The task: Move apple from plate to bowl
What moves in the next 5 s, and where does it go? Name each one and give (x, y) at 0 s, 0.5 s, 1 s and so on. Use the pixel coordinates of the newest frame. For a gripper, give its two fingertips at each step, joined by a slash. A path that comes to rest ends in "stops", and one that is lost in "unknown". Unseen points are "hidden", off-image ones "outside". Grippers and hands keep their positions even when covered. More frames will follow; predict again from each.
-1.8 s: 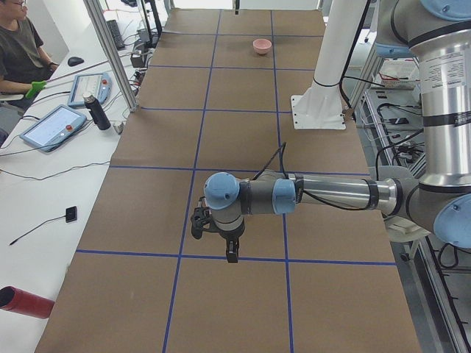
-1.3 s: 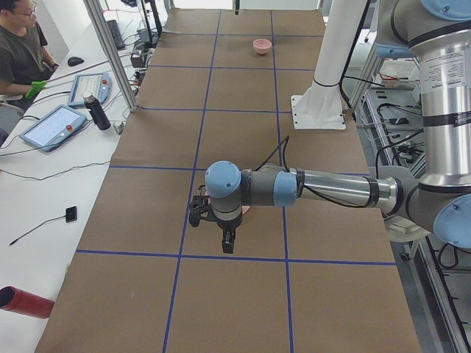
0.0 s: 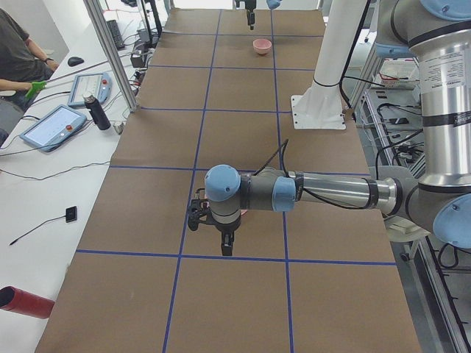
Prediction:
pink bowl: (262, 46) (262, 46) (262, 46) (260, 46) (256, 45) (241, 55) (226, 65) (214, 75) (212, 86) (209, 96) (209, 98)
robot's left gripper: (229, 251)/(231, 225) (227, 250)/(229, 224) (227, 250)/(229, 224) (227, 251)/(229, 225) (226, 251)/(228, 225) (226, 252)/(228, 225) (223, 250)/(226, 224) (223, 249)/(226, 223) (215, 234)/(219, 210) (211, 218)/(214, 196) (215, 204)/(217, 185)
robot's right gripper: (252, 32)/(249, 27) (259, 42)/(255, 37) (260, 48)/(257, 44) (260, 45)/(260, 45) (254, 42)/(254, 42) (234, 49)/(234, 49) (218, 62)/(218, 62) (211, 70)/(211, 70) (206, 82)/(206, 81) (209, 90)/(209, 90) (210, 92)/(211, 89)

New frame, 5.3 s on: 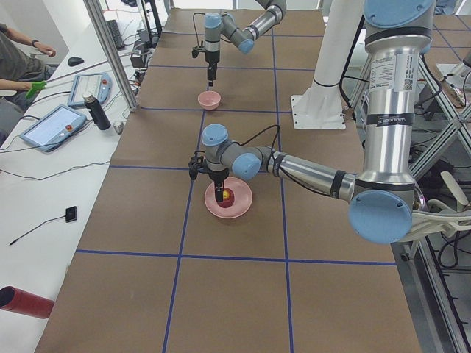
red and yellow apple: (225, 197) (225, 196) (226, 195) (225, 188) (220, 154) (215, 128) (210, 103) (208, 92) (209, 94) stops
robot's left gripper: (220, 201)/(221, 183) (222, 205)/(223, 188) (222, 208)/(223, 190) (224, 201)/(224, 186) (219, 161)/(218, 147) (217, 117)/(216, 104) (210, 98)/(208, 87) (206, 99)/(204, 89) (209, 101)/(208, 92) stops
robot's right gripper: (210, 86)/(212, 80) (214, 72)/(217, 67) (215, 70)/(218, 64) (215, 68)/(218, 63) (215, 52)/(218, 47) (222, 35)/(222, 29) (228, 29)/(227, 24) stops

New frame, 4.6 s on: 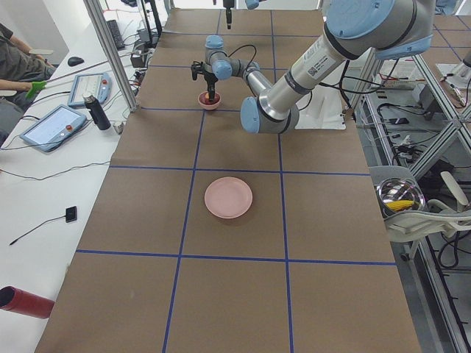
robot's left gripper: (211, 102)/(210, 92) (208, 100)/(207, 89) (212, 127)/(214, 112) (208, 174)/(216, 158) (197, 229)/(210, 210) (200, 234)/(212, 213) (200, 228)/(213, 207) (209, 240)/(220, 218) (214, 256)/(224, 233) (215, 261)/(223, 236) (215, 254)/(221, 229)
robot's right gripper: (229, 30)/(228, 24) (229, 30)/(228, 24) (228, 28)/(227, 23) (228, 26)/(228, 20) (228, 25)/(228, 20) (228, 23)/(228, 18) (230, 23)/(230, 17) (231, 20)/(231, 15) (232, 20)/(232, 15) (234, 21)/(234, 17) (238, 21)/(237, 15)

